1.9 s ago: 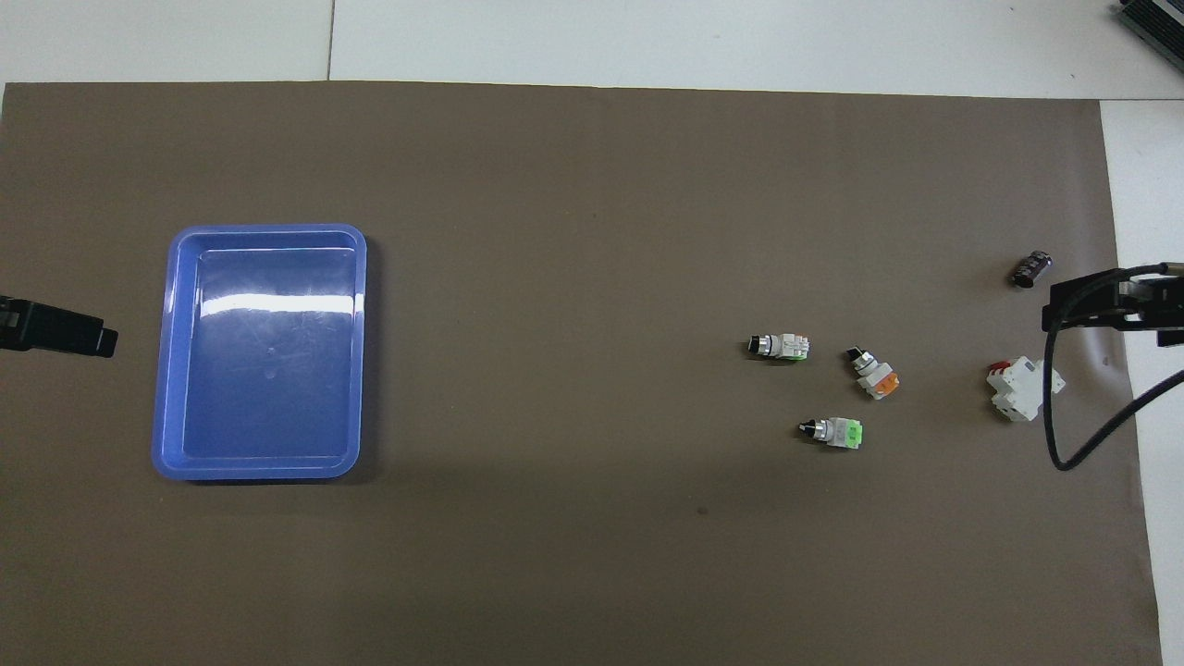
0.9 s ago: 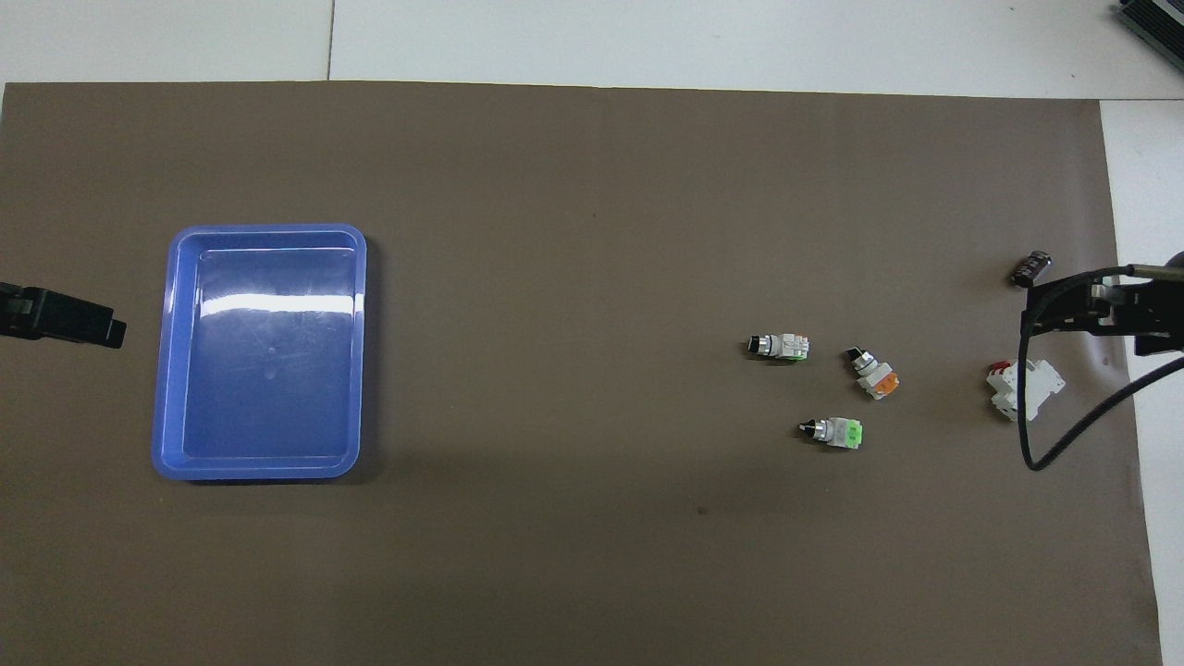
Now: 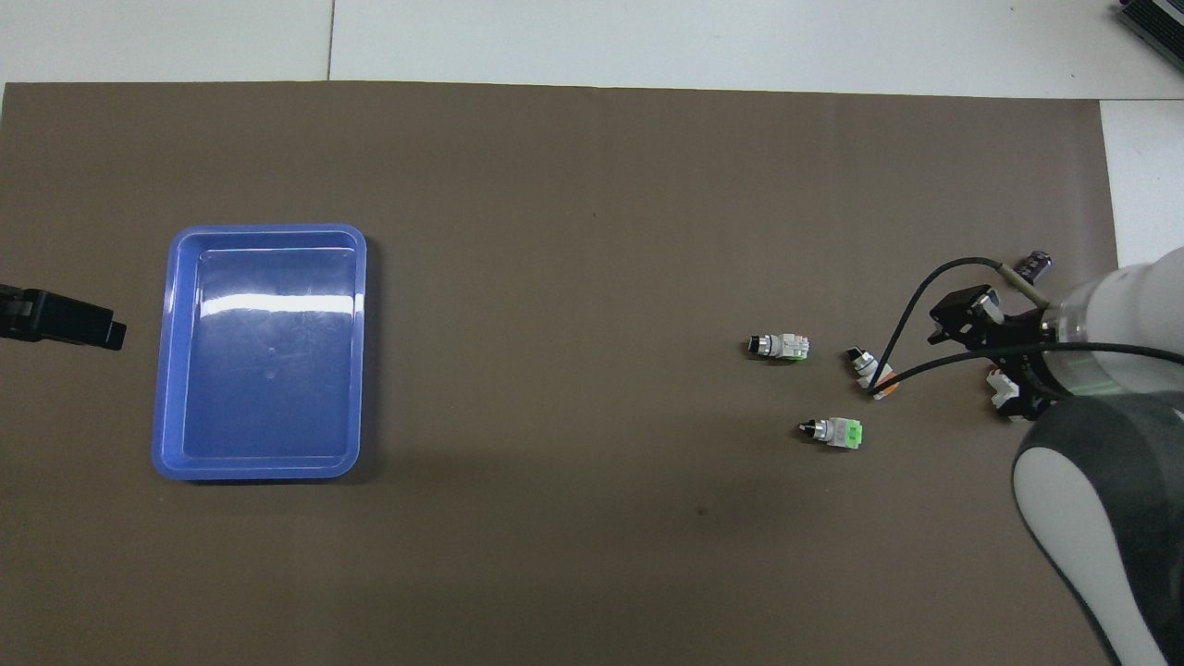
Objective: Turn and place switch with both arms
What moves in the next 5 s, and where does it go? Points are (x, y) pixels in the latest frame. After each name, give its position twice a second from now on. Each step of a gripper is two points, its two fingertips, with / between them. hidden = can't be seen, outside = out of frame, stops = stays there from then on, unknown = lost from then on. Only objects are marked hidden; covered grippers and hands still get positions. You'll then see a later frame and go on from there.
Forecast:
green and grey rotary switch: (832, 433) (832, 433) (832, 433) (832, 433) (832, 433) (828, 441) (828, 447) (779, 422) (680, 411) (581, 412) (521, 403)
robot's left gripper: (111, 336)/(8, 324) (111, 336)/(8, 325) (114, 337)/(11, 326) (117, 338)/(14, 326) (117, 338)/(14, 326) (115, 332)/(12, 320) (135, 333)/(44, 319) (206, 332)/(146, 332) (345, 326)/(293, 358) (436, 321)/(389, 380) (514, 362)/(485, 430)
robot's right gripper: (1006, 397)/(940, 332) (894, 448)/(859, 377) (855, 455)/(839, 386) (849, 461)/(837, 395) (856, 472)/(846, 407) (840, 455)/(837, 424) (842, 464)/(830, 436) (798, 437)/(786, 404) (685, 418)/(673, 380) (590, 433)/(580, 393) (532, 421)/(527, 379)

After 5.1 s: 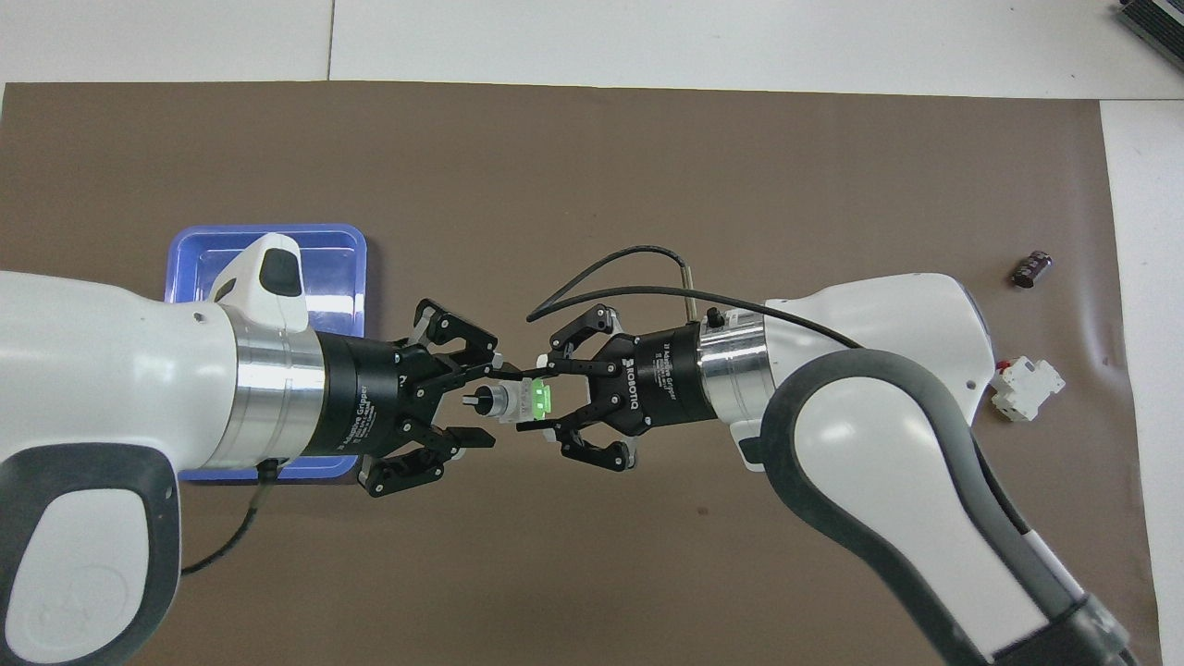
robot's left gripper: (511, 371)/(485, 434) (485, 363)/(466, 415) (469, 360)/(458, 396) (469, 360)/(460, 390) (473, 363)/(464, 391) (474, 374)/(470, 385) (475, 375)/(469, 384) (476, 378)/(469, 382) (474, 388)/(466, 387) (471, 399)/(464, 393) (467, 403)/(461, 395)

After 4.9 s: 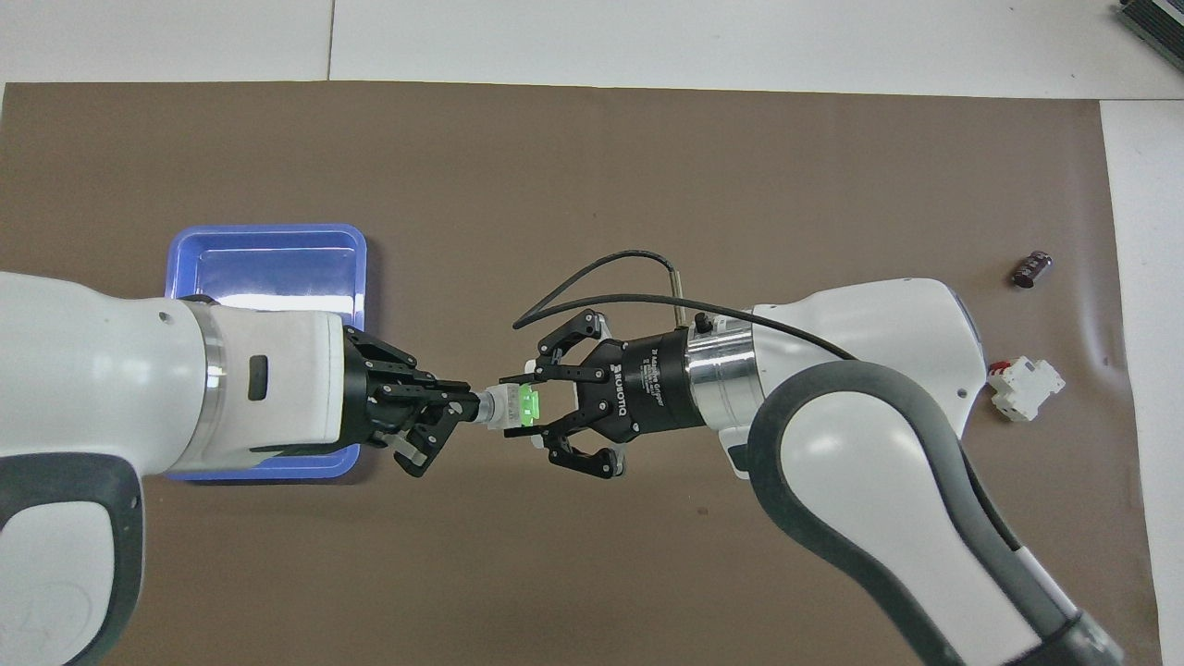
green and grey rotary switch: (498, 407) (472, 416) (396, 408) (312, 426) (292, 412) (308, 413) stops
robot's left gripper: (468, 403)/(461, 395) (444, 414)/(438, 406) (380, 407)/(375, 399) (295, 434)/(289, 426) (271, 413)/(265, 407) (303, 413)/(298, 406) (310, 451)/(269, 402) (270, 441)/(201, 402) (206, 365)/(113, 334) (148, 303)/(40, 282) (124, 315)/(14, 302)
robot's right gripper: (509, 429)/(505, 385) (531, 422)/(525, 350) (597, 428)/(576, 334) (718, 374)/(665, 309) (882, 317)/(806, 287) (1079, 296)/(984, 272) (1124, 309)/(1019, 289) (1119, 316)/(1014, 297) stops

